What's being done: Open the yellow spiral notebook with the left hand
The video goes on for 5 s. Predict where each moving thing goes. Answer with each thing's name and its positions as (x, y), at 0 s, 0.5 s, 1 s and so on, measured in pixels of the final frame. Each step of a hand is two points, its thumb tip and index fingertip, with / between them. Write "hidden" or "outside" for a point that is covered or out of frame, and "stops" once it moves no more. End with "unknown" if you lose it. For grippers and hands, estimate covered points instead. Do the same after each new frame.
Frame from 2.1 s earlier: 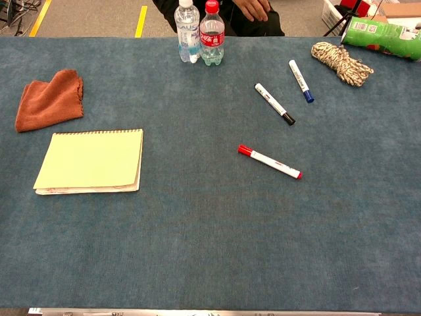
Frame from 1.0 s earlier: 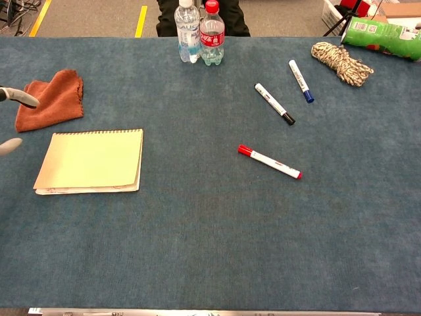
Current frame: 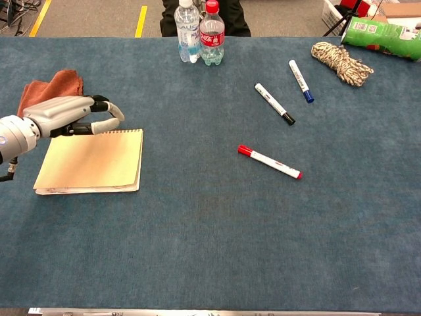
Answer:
yellow spiral notebook: (92, 162) (92, 162) (91, 173) (91, 173) (91, 173) (91, 173) (91, 173) (92, 170) stops
left robot hand: (118, 122)/(123, 120) (126, 131)/(128, 130) (128, 143)/(132, 142) (103, 181)/(118, 151) (39, 197)/(71, 145) (50, 200)/(81, 152) (51, 186)/(80, 141) (46, 176)/(80, 129) (27, 157)/(54, 104) (37, 144)/(59, 91) (30, 150)/(52, 99)

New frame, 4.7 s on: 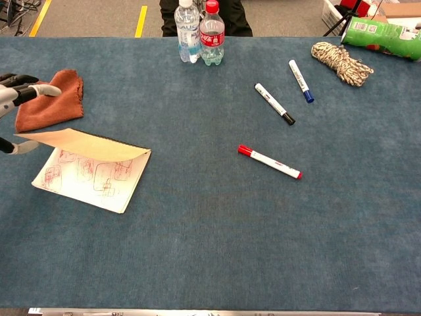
yellow spiral notebook: (91, 167) (93, 169) (93, 169) (93, 169) (91, 174) (78, 185) (64, 188) (64, 188) (64, 188) (64, 188) (72, 187)
left robot hand: (38, 143)/(60, 92) (24, 155)/(46, 104) (98, 166)/(125, 123) (114, 172)/(141, 129) (121, 183)/(151, 141) (105, 202)/(139, 158) (81, 203)/(116, 153) (33, 178)/(68, 128) (9, 182)/(45, 136) (6, 192)/(41, 147) (20, 188)/(55, 145)

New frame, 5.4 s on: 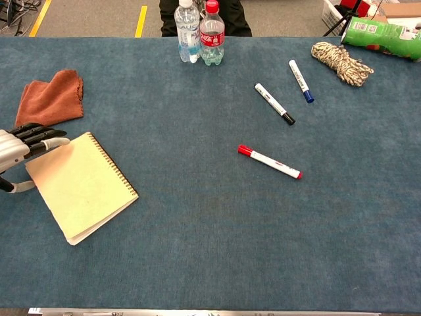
yellow spiral notebook: (81, 186) (106, 183) (121, 182) (121, 182) (121, 182) (121, 182) (121, 182) (116, 181) (93, 176) (84, 175) (84, 175)
left robot hand: (35, 183)/(69, 141) (60, 170)/(95, 129) (71, 165)/(106, 120) (75, 185)/(114, 135) (118, 213)/(164, 172) (136, 224)/(183, 192) (136, 229)/(183, 201) (126, 232)/(174, 208) (94, 228)/(143, 205) (78, 208)/(129, 177) (54, 182)/(104, 149)

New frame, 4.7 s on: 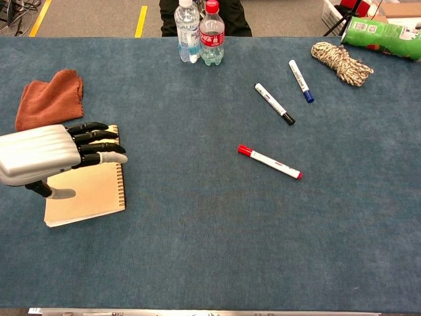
yellow spiral notebook: (84, 175) (84, 175) (84, 175) (84, 175) (94, 174) (103, 172) (103, 168) (107, 167) (117, 161) (132, 158) (134, 162)
left robot hand: (74, 193)/(126, 159) (40, 175)/(89, 142) (41, 183)/(87, 148) (51, 186)/(95, 151) (62, 188)/(108, 145) (72, 184)/(93, 169) (94, 166)/(108, 151) (134, 150)/(154, 127) (161, 151)/(188, 115) (180, 159)/(205, 122) (160, 157)/(184, 120)

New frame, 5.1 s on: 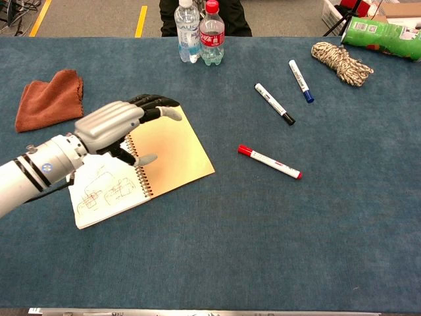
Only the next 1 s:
left robot hand: (156, 157)/(180, 119) (53, 141)/(64, 94) outside

